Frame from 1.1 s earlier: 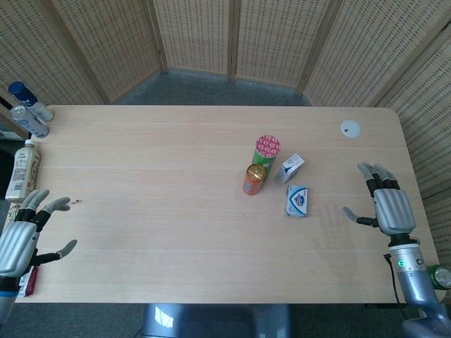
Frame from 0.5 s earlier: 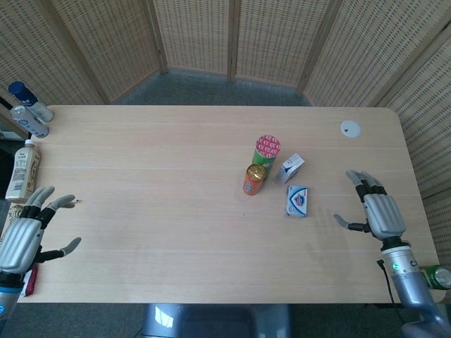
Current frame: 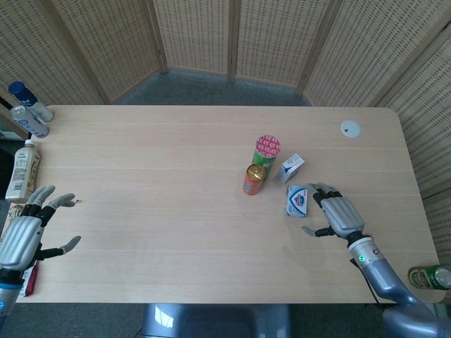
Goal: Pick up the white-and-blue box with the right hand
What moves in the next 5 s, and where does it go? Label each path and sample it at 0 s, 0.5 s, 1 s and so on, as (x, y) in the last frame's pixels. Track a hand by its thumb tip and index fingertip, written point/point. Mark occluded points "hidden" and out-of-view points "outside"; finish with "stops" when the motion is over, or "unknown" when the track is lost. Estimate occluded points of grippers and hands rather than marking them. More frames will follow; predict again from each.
white-and-blue soap box: (297, 201) (297, 201) (297, 201) (297, 201) (297, 201) (302, 205) (305, 207) stops
right robot hand: (302, 227)/(304, 184) (278, 230)/(276, 190) (271, 228)/(269, 189) (268, 225)/(265, 186) (277, 217)/(276, 179) (293, 214)/(292, 178) (301, 216)/(297, 180) (307, 215)/(295, 183) (310, 216)/(298, 187) (308, 217)/(296, 189) (308, 216)/(299, 194)

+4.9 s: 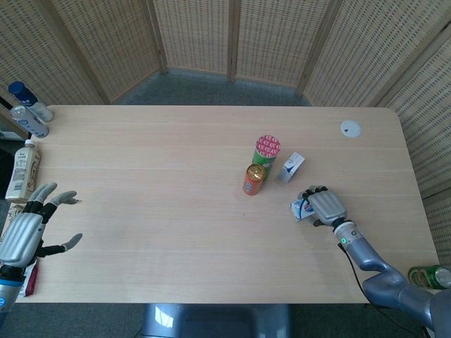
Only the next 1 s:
white-and-blue soap box: (305, 208) (309, 202) (322, 173)
right robot hand: (307, 217)/(298, 195) (310, 213)/(302, 190) (323, 184)/(319, 159)

